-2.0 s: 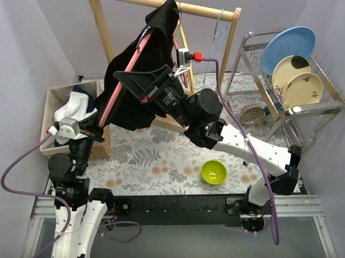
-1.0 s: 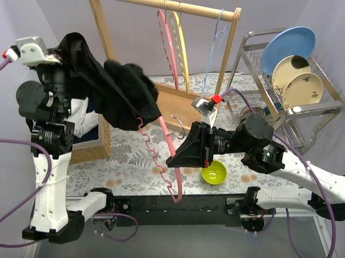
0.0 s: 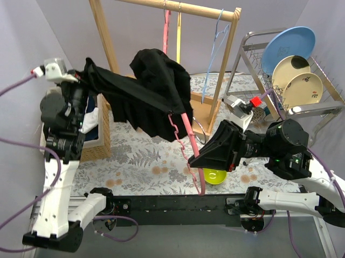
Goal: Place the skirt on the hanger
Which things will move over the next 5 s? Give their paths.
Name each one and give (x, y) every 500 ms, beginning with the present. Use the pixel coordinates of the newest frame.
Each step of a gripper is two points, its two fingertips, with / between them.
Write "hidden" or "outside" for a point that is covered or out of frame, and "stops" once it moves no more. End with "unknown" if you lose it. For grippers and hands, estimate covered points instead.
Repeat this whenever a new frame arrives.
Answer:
black skirt: (148, 96) (156, 91) (156, 87) (142, 90) (155, 84) (167, 86) (167, 91) (153, 96) (149, 96) (151, 99) (157, 101)
pink plastic hanger: (180, 125) (180, 120) (167, 114) (152, 124) (170, 113) (171, 110) (164, 109) (147, 111) (144, 112) (149, 114) (161, 121)
robot's left gripper: (92, 67)/(93, 66) (101, 76)/(102, 76) (108, 79)/(109, 79) (105, 73)/(106, 72) (106, 62)/(118, 63) (112, 100)/(131, 122) (127, 103)/(135, 134) (125, 88)/(136, 115) (126, 78)/(135, 100) (134, 72)/(135, 73) (133, 54)/(134, 54)
robot's right gripper: (190, 162)/(190, 162) (190, 163)/(190, 163) (179, 153)/(179, 153) (160, 147)/(160, 147) (176, 155)/(176, 155) (176, 141)/(176, 141) (162, 145)/(162, 145) (143, 142)/(143, 142) (142, 141)/(142, 141) (145, 143)/(145, 143) (167, 160)/(167, 160)

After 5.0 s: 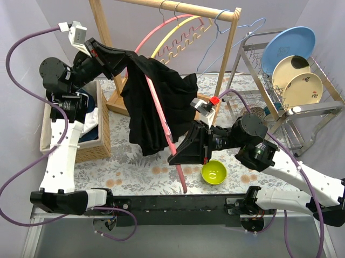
black skirt: (158, 101) (146, 99) (105, 82) (74, 71) (62, 77) (70, 105) (76, 120) (77, 115) (77, 113) stops
pink plastic hanger: (162, 121) (175, 109) (195, 91) (194, 83) (192, 82) (195, 85) (201, 88) (213, 89) stops
robot's left gripper: (134, 52)/(134, 53) (128, 52)/(129, 52) (67, 18)/(69, 18) (20, 11)/(22, 11) outside (24, 27)/(26, 26) (73, 114)/(79, 111) (84, 117)/(88, 113) (77, 112)/(90, 100) (56, 95)/(66, 75) (88, 137)/(88, 115)
robot's right gripper: (168, 161)/(168, 161) (189, 168)/(189, 168) (194, 147)/(194, 147) (190, 138)/(190, 138) (183, 134)/(183, 134) (182, 136)/(182, 136) (191, 140)/(191, 140) (201, 144)/(201, 144) (198, 142)/(198, 142) stops

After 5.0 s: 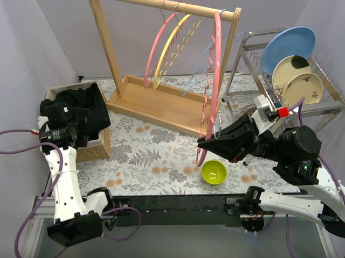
pink plastic hanger: (212, 89) (215, 88) (211, 87) (208, 86) (196, 88) (176, 100) (163, 106) (155, 106) (147, 108) (138, 109) (123, 114)
robot's left gripper: (86, 136)/(87, 114) (90, 132)/(90, 127) (64, 106)/(64, 105) (79, 131)/(80, 122) (72, 105)/(80, 87) (114, 108)/(124, 117) (123, 123)/(132, 136) (130, 121)/(136, 130) (147, 122)/(148, 123) (135, 124)/(137, 125) (123, 129)/(125, 129)
robot's right gripper: (197, 141)/(197, 141) (200, 139)/(200, 139) (194, 137)/(194, 137) (191, 134)/(191, 134) (183, 131)/(183, 131) (162, 114)/(162, 114) (146, 109)/(146, 109) (143, 101)/(143, 101) (149, 98)/(149, 98) (159, 97)/(162, 103) (180, 98)/(180, 103)

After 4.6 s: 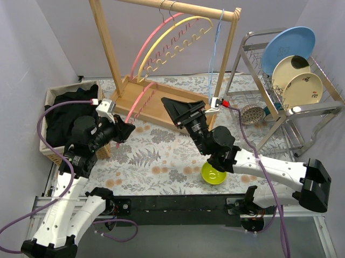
pink plastic hanger: (136, 110) (120, 115) (112, 105) (115, 76) (116, 53) (117, 45) (124, 39) (132, 34) (140, 33) (133, 35) (137, 34)
robot's left gripper: (133, 125)/(135, 126) (121, 130)/(123, 130) (113, 104)/(115, 104) (121, 76)/(123, 76) (121, 66)/(124, 66) (123, 59)/(125, 59) (137, 51)/(139, 51) (131, 53)/(139, 52) (117, 79)/(136, 79) (129, 110)/(142, 117) (130, 116)/(142, 125)
robot's right gripper: (163, 97)/(166, 104) (181, 101)/(182, 105) (183, 115)/(188, 112) (192, 137)/(196, 124) (195, 138)/(199, 124) (194, 138)/(199, 124) (201, 136)/(205, 123) (199, 136)/(204, 123) (210, 135)/(221, 128) (204, 135)/(220, 128) (195, 133)/(211, 126)

